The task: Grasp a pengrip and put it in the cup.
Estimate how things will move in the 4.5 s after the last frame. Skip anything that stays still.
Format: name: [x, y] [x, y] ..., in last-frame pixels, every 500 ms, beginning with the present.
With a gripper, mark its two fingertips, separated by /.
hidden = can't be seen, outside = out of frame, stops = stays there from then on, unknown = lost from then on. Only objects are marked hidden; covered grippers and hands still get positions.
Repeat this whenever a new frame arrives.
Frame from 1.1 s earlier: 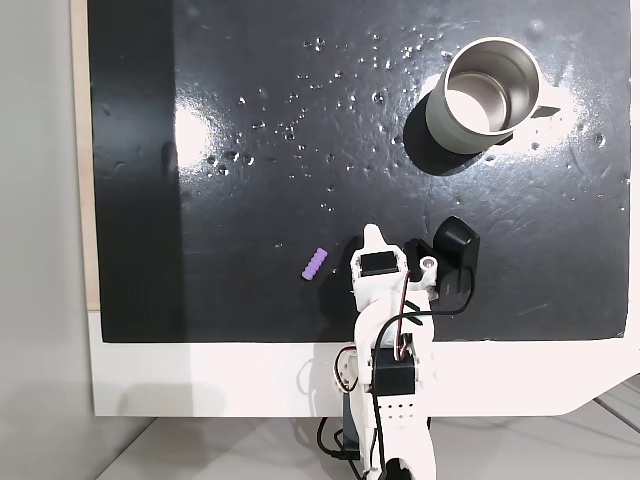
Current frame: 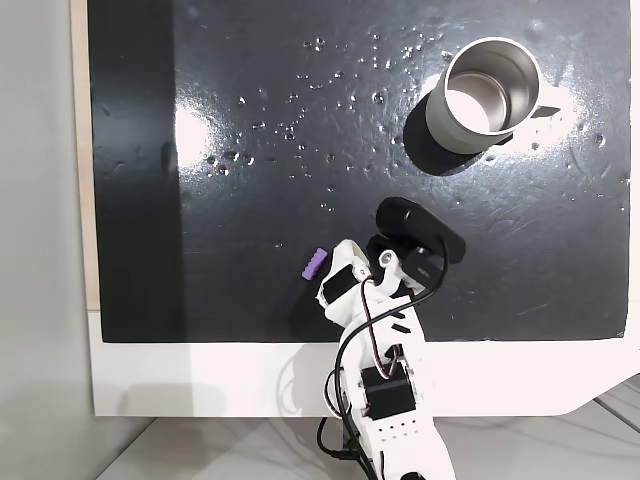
purple pen grip: [314, 264] hidden hidden hidden hidden hidden hidden [499, 134] [511, 105] [484, 98]
gripper: [355, 243]/[354, 243] [342, 254]/[316, 240] [328, 260]/[298, 249] [329, 262]/[301, 252] [324, 267]/[314, 263] [324, 265]/[323, 264] [366, 222]/[365, 222] [474, 163]/[473, 162] [509, 94]/[508, 93] [511, 84]/[496, 62]

